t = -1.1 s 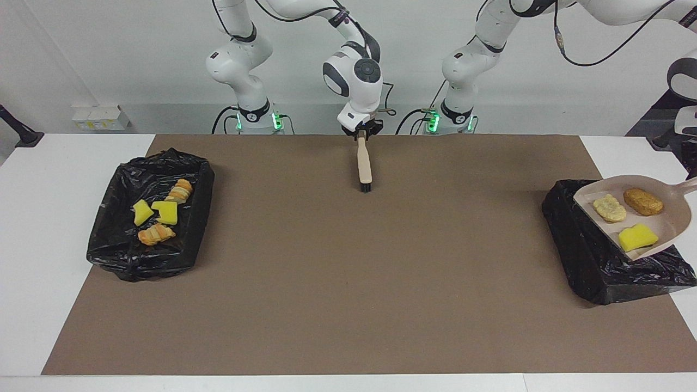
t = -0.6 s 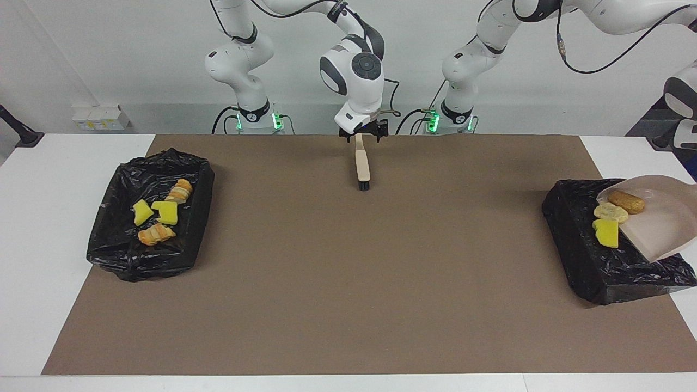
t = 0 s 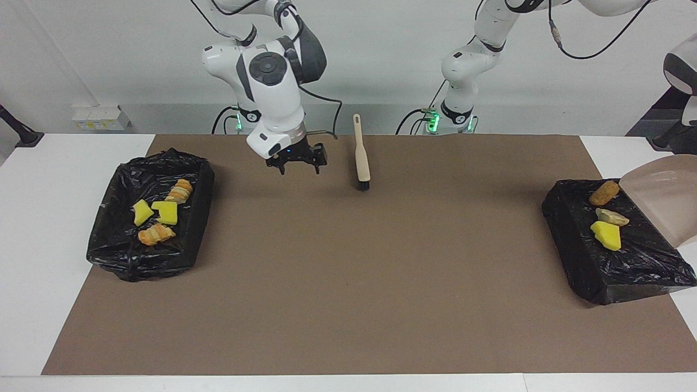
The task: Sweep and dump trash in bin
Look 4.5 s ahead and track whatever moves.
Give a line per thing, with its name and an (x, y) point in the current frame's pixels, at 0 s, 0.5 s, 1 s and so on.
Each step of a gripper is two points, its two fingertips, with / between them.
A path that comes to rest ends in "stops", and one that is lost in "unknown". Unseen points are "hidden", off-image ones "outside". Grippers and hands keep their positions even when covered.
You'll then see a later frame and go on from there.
beige dustpan: (671, 198) (606, 214) (511, 239) (428, 249) (379, 245) (368, 243) stops
robot's left gripper: outside (677, 166)/(688, 175) (547, 191)/(559, 198) (428, 203)/(439, 205) (365, 202)/(374, 202) (359, 205)/(376, 205) (404, 199)/(436, 203) (487, 155)/(523, 162) (514, 133)/(554, 140) (532, 143)/(573, 149)
robot's right gripper: (287, 171)/(319, 171) (214, 182)/(249, 182) (163, 176)/(200, 179) (141, 158)/(179, 162) (132, 146)/(169, 150) (142, 143)/(179, 147) (153, 144)/(191, 147) stops

